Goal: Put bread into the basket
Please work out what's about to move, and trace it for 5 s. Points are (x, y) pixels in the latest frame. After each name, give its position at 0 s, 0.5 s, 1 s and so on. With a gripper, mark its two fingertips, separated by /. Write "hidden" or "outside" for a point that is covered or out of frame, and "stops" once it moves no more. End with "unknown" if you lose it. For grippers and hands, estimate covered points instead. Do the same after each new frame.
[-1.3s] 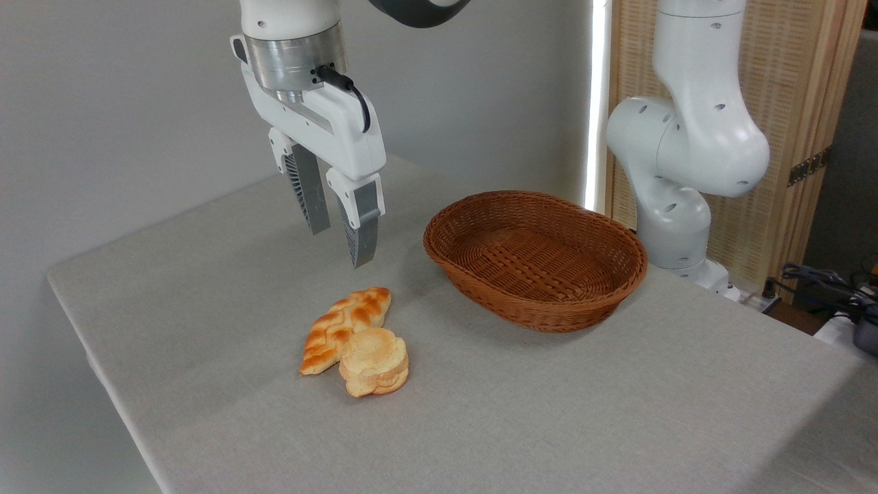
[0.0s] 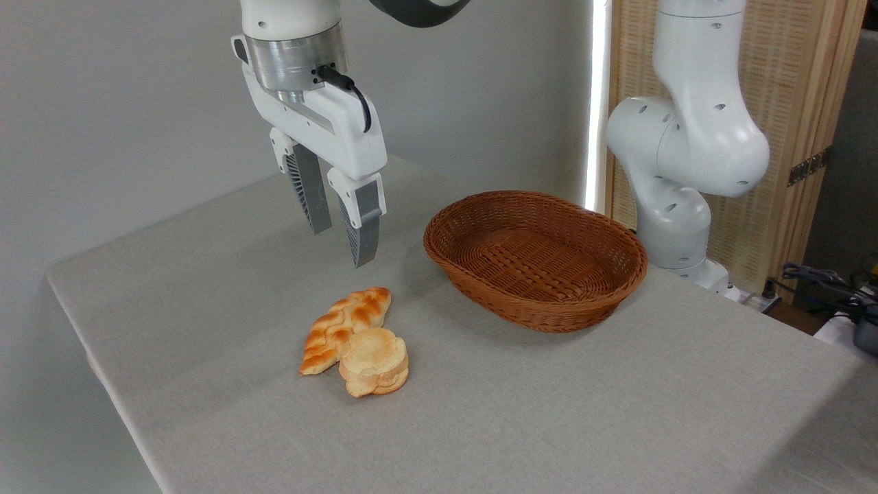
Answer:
robot gripper: (321, 231)/(364, 263) (321, 231)/(364, 263) (321, 231)/(364, 263) (321, 231)/(364, 263) (321, 229)/(362, 262) (313, 254)/(346, 288) (326, 300)/(357, 333) (346, 342)/(379, 373) (353, 355)/(388, 386) stops

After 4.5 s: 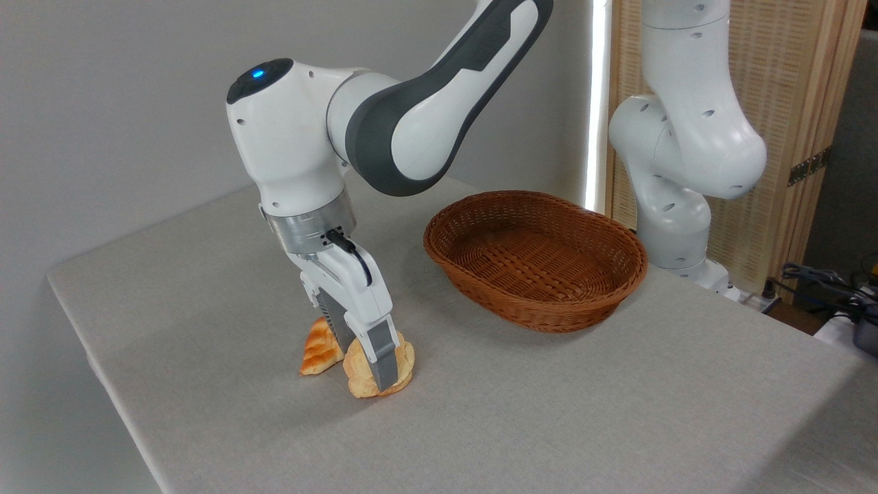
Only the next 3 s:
round pale puff bun: (379, 364) (377, 364) (375, 337) (401, 243) (457, 211) (475, 231) (487, 239)
robot gripper: (353, 355)/(388, 386) (355, 355)/(383, 381) (352, 323)/(378, 352) (376, 231)/(403, 257) (435, 206)/(462, 225) (449, 211)/(475, 228) (391, 203)/(429, 232)

